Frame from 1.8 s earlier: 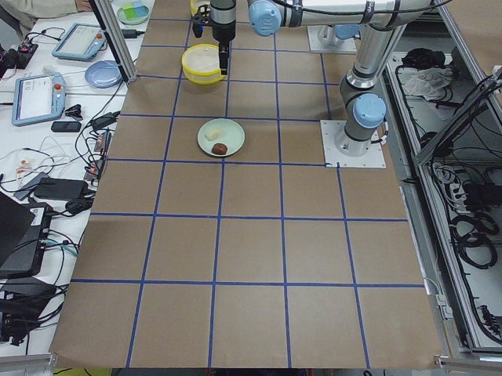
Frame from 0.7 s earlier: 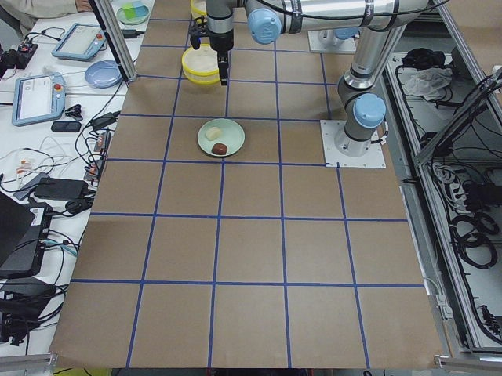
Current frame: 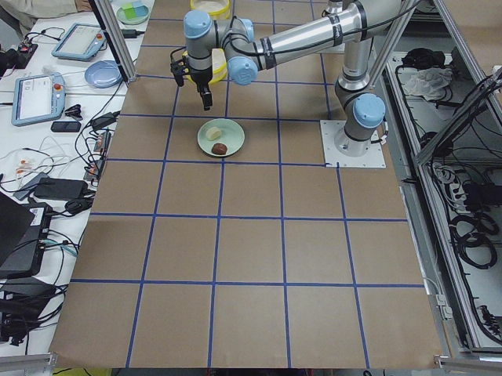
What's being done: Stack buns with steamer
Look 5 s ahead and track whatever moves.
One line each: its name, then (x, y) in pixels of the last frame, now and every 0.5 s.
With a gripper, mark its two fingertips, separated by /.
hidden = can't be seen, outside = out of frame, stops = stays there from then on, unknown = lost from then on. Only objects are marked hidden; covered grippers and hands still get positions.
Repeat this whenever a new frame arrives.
white bun: (213, 133) (213, 133) (213, 133) (211, 134) (209, 110) (208, 83) (206, 56) hidden hidden hidden hidden
yellow steamer tier: (210, 9) (210, 9) (210, 9) (210, 9) (211, 7) (212, 5) (213, 3) (214, 1) (214, 0) (212, 1) (207, 7)
robot's left gripper: (208, 109)/(202, 93) (209, 128)/(200, 112) (215, 135)/(207, 121) (215, 135)/(211, 129) (200, 119)/(198, 117) (186, 77)/(184, 76) (190, 54)/(189, 53) (207, 58)/(206, 56) (209, 61)/(201, 48) (204, 66)/(196, 49) (194, 79)/(187, 61)
robot's right gripper: outside outside outside outside (212, 0)/outside outside outside outside outside outside outside

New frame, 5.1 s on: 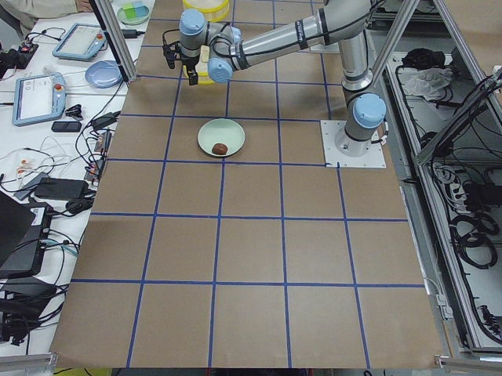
brown bun: (220, 149) (220, 149) (220, 149) (220, 148) (219, 147) (214, 143) (209, 135) (204, 120) (198, 92) (198, 70) (198, 50)
yellow steamer tier: (206, 8) (204, 26) (202, 43) (203, 49) (204, 52) stops
robot's left gripper: (192, 85)/(186, 67) (194, 127)/(196, 110) (204, 149)/(208, 133) (209, 153)/(214, 137) (217, 149)/(219, 141) (214, 144)/(214, 142) (205, 133)/(205, 131) (201, 120)/(201, 119) (195, 90)/(195, 89) (194, 63)/(194, 62) (195, 48)/(195, 47)
robot's right gripper: outside (209, 11)/(209, 10) (208, 30)/(209, 29) (211, 38)/(212, 37) (211, 39)/(212, 38) (209, 38)/(210, 37) (210, 39)/(210, 38) (210, 40)/(211, 39) (210, 41)/(212, 36) (208, 28)/(212, 18) outside

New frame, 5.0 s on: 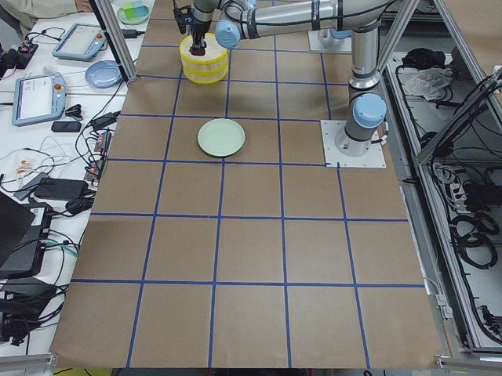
brown bun: (198, 50) (198, 46) (199, 49) (200, 54) (201, 58) stops
robot's left gripper: (195, 50)/(195, 49) (196, 45)/(195, 44) (200, 53)/(199, 52) (204, 58)/(199, 49) (206, 61)/(199, 44) (204, 77)/(201, 59) (222, 80)/(220, 65) (229, 75)/(227, 59) stops
robot's right gripper: (221, 2)/outside outside stops

